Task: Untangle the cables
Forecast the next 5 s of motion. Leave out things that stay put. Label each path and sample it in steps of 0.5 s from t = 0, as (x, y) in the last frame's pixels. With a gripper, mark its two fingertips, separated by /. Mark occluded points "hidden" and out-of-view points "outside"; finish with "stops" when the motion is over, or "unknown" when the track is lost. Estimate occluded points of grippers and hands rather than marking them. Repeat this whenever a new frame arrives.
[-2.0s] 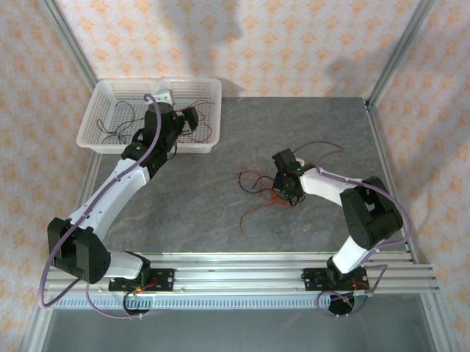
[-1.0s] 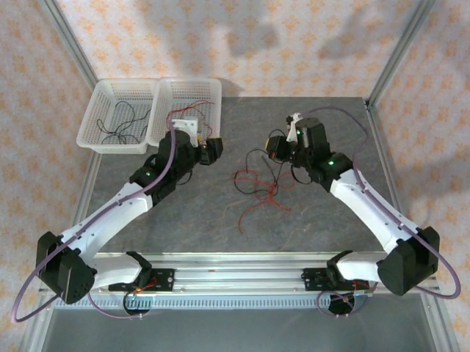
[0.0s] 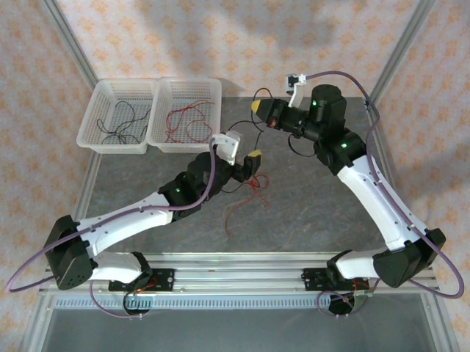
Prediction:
black cable: (248, 132) (251, 122) (252, 122) (256, 129) (255, 126) (254, 122) (247, 111) (239, 101) hidden (122, 89) (125, 107)
black cable: (242, 181) (244, 178) (242, 178) (245, 177) (247, 175) (249, 173) (253, 176) (257, 180) (260, 180) stops
red cable: (251, 185) (251, 185) (250, 184) (245, 188) (247, 181) (248, 174) (252, 174) (256, 176) (261, 180) stops
red cable: (246, 199) (245, 199) (244, 198) (241, 200) (242, 195) (243, 190) (248, 192) (255, 195) (262, 197) stops
robot's left gripper: (238, 141)/(258, 150) (249, 126)/(270, 134) (255, 124)/(255, 125) (244, 121)/(244, 121) (245, 104)/(245, 104) (246, 101)/(246, 101) (242, 90)/(242, 90) (222, 76)/(222, 76) (145, 59)/(145, 59) (111, 67)/(111, 67) (124, 98)/(124, 98)
robot's right gripper: (253, 105)/(253, 105) (253, 101)/(253, 101) (260, 100)/(260, 100) (267, 115)/(268, 115) (261, 162)/(276, 161) (243, 173)/(257, 165) (253, 165)/(253, 165) (268, 173)/(268, 173) (279, 173)/(282, 174) (276, 179)/(292, 184) (278, 185)/(296, 190)

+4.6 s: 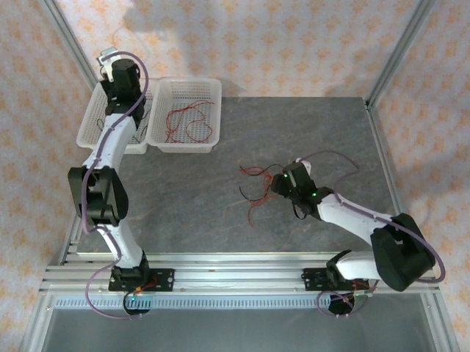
black cable: (122, 89) (126, 111) (128, 120) (126, 121) stops
black cable: (261, 182) (261, 182) (261, 182) (261, 182) (261, 182) (261, 182) (258, 182) (248, 178) (241, 161) (242, 171) (251, 168)
red cable: (262, 180) (262, 180) (262, 180) (262, 180) (262, 180) (262, 180) (261, 180) (256, 168) (249, 153) (250, 143) (251, 129)
red cable: (263, 197) (263, 197) (263, 197) (263, 197) (263, 197) (263, 197) (263, 197) (257, 191) (244, 175) (239, 176) (251, 176)
robot's left gripper: (108, 72)/(108, 72) (127, 104)/(127, 104) (123, 120)/(133, 115) (114, 113)/(128, 104) (119, 99)/(135, 87) (126, 111)/(143, 99) (142, 120)/(160, 110) (167, 135)/(186, 128) (208, 150)/(226, 150) (240, 163)/(256, 169) (236, 164)/(252, 168)
robot's right gripper: (277, 181)/(293, 186) (278, 185)/(296, 190) (279, 184)/(298, 190) (280, 194)/(299, 199) (259, 184)/(274, 186) (259, 181)/(271, 173) (257, 172)/(260, 169) (253, 156)/(253, 156) (250, 143)/(250, 143) (256, 131)/(256, 131) (257, 124)/(257, 124)

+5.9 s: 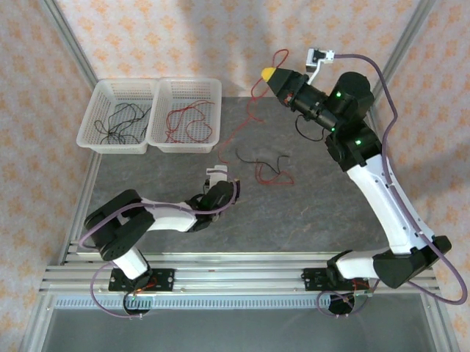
black cable: (265, 163) (271, 173) (272, 177) stops
red cable: (251, 106) (245, 101) (207, 93) (187, 97) (188, 110) (191, 116) stops
robot's left gripper: (218, 179)/(234, 180) (203, 166)/(222, 167) (170, 172)/(190, 168) (158, 168)/(179, 162) (158, 170)/(178, 164) (161, 167)/(182, 162) (172, 162)/(193, 158) (206, 169)/(224, 168) (220, 169)/(235, 167) (222, 165)/(236, 162) (224, 165)/(230, 163)
robot's right gripper: (263, 73)/(263, 73) (255, 69)/(255, 69) (209, 56)/(209, 56) (185, 82)/(185, 82) (191, 97)/(191, 97) (198, 120)/(207, 119) (202, 104)/(215, 102) (248, 126)/(262, 125) (279, 147)/(293, 148) (286, 157)/(299, 158) (287, 161)/(300, 162)

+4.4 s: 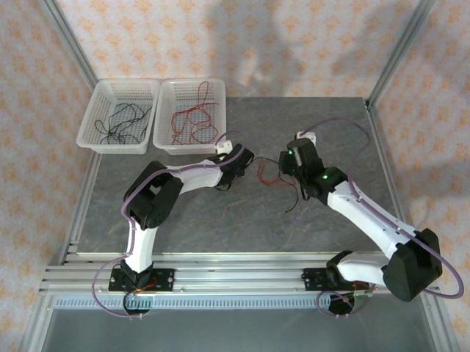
black cable: (272, 177) (272, 178) (272, 173) (270, 157) (256, 134) (216, 100) (173, 85) (134, 90) (122, 97) (123, 110) (123, 119)
robot's left gripper: (220, 167)/(235, 164) (223, 166)/(232, 163) (229, 159)/(229, 159) (243, 128)/(243, 128) (237, 82)/(237, 82) (185, 51)/(185, 51) (134, 32)/(134, 32) (79, 22)/(79, 22) (78, 38)/(78, 38) (100, 75)/(100, 75) (103, 105)/(103, 105)
robot's right gripper: (286, 156)/(300, 157) (286, 160)/(299, 161) (288, 162)/(301, 163) (283, 166)/(296, 168) (275, 174)/(286, 177) (277, 174)/(288, 176) (278, 175)/(288, 177) (277, 177)/(288, 180) (277, 178)/(288, 181) (277, 183)/(287, 186) (276, 185)/(287, 189)

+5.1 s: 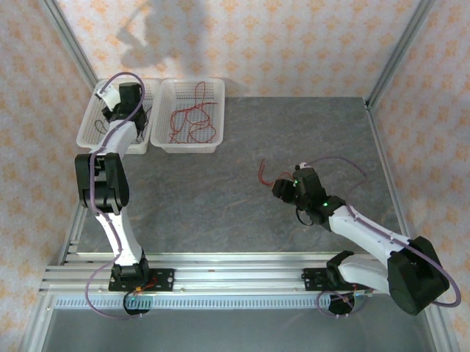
red cable: (273, 176) (273, 176) (273, 176) (273, 176) (273, 176) (272, 175) (261, 165) (255, 157) (256, 153) (254, 149) (253, 146)
robot's left gripper: (105, 110)/(107, 108) (105, 122)/(119, 111) (111, 109)/(127, 97) (133, 115)/(150, 104) (132, 125)/(149, 114) (141, 129)/(159, 119) (171, 138)/(188, 132) (206, 157)/(222, 157) (218, 168)/(233, 169) (232, 170)/(245, 170) (231, 170)/(244, 169)
robot's right gripper: (277, 186)/(287, 189) (280, 188)/(291, 192) (277, 178)/(289, 181) (262, 160)/(273, 161) (259, 160)/(265, 160) (261, 159)/(261, 159) (260, 139)/(260, 139) (257, 124)/(257, 124) (254, 113)/(254, 113) (253, 108)/(253, 108) (256, 105)/(256, 105)

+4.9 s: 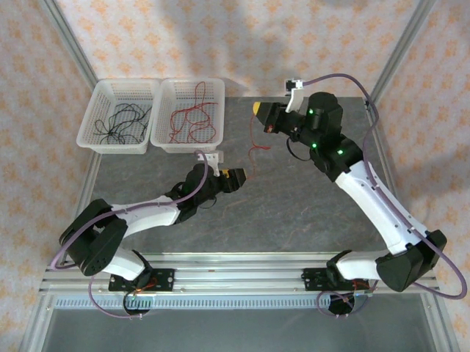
red cable: (254, 148) (250, 140) (246, 131) (237, 126) (219, 126) (200, 126) (195, 128) stops
robot's left gripper: (230, 171)/(244, 171) (241, 164)/(241, 164) (209, 163)/(209, 163) (172, 128)/(172, 128) (164, 114)/(164, 114) (170, 113)/(171, 113) (157, 100)/(180, 92) (147, 86)/(174, 76) (139, 103)/(168, 94) (127, 164)/(154, 153) (119, 177)/(146, 165)
robot's right gripper: (256, 105)/(256, 105) (259, 106)/(259, 106) (294, 82)/(294, 82) (277, 56)/(277, 56) (216, 41)/(216, 41) (196, 93)/(196, 93) (192, 99)/(205, 97) (195, 96)/(210, 93) (251, 105)/(273, 103) (311, 160)/(336, 162) (331, 169)/(354, 175)

